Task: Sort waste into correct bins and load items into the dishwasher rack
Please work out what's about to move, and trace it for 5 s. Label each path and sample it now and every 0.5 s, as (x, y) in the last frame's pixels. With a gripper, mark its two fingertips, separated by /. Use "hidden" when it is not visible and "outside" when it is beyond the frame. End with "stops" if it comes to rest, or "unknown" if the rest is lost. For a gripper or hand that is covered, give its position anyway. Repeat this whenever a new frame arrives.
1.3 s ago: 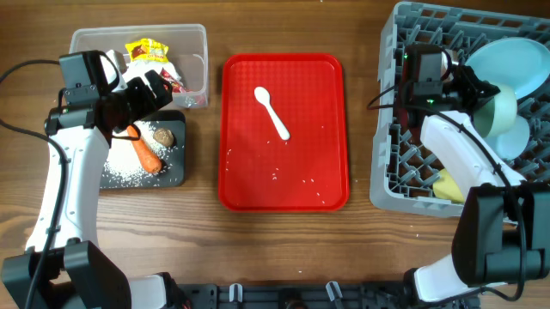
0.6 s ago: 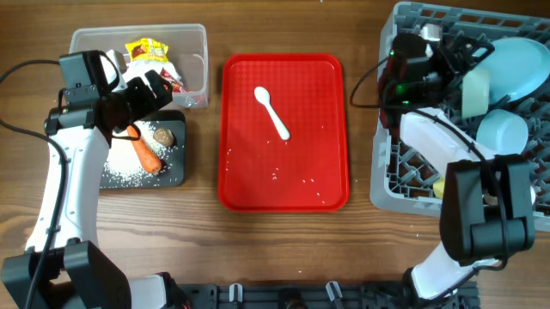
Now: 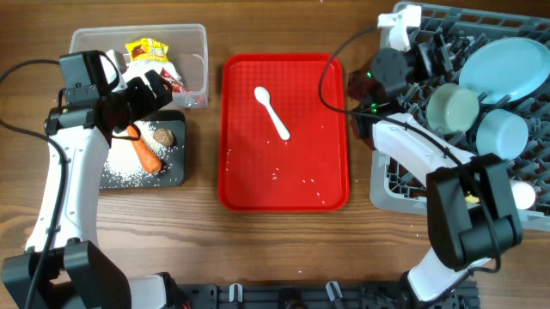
white plastic spoon: (272, 112) (272, 112) (272, 112) (272, 112) (271, 113) (272, 112) (310, 110) (406, 125) hidden hidden hidden
robot's right gripper: (443, 49)/(475, 41) (376, 56)/(404, 41) (252, 103)/(289, 90) (248, 106)/(282, 98) (267, 125)/(286, 126) (267, 133)/(268, 133) (315, 93)/(317, 93) (412, 126)/(434, 133) (407, 98)/(449, 111) (466, 144)/(525, 156) (441, 135)/(487, 147)

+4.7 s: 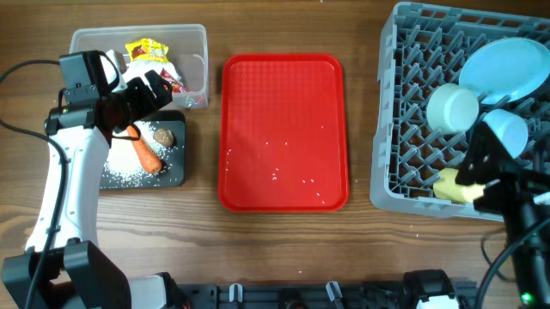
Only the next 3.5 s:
robot's left gripper: (137, 108)/(171, 87) (137, 108)/(171, 87) (137, 108)/(171, 87) (137, 108)/(171, 87) (136, 112)/(171, 92) (151, 147)/(194, 150) (154, 161)/(198, 167) (154, 161)/(198, 167)
robot's right gripper: (481, 120)/(540, 136) (426, 142)/(465, 152) (404, 150)/(446, 152) (394, 155)/(436, 158) stops

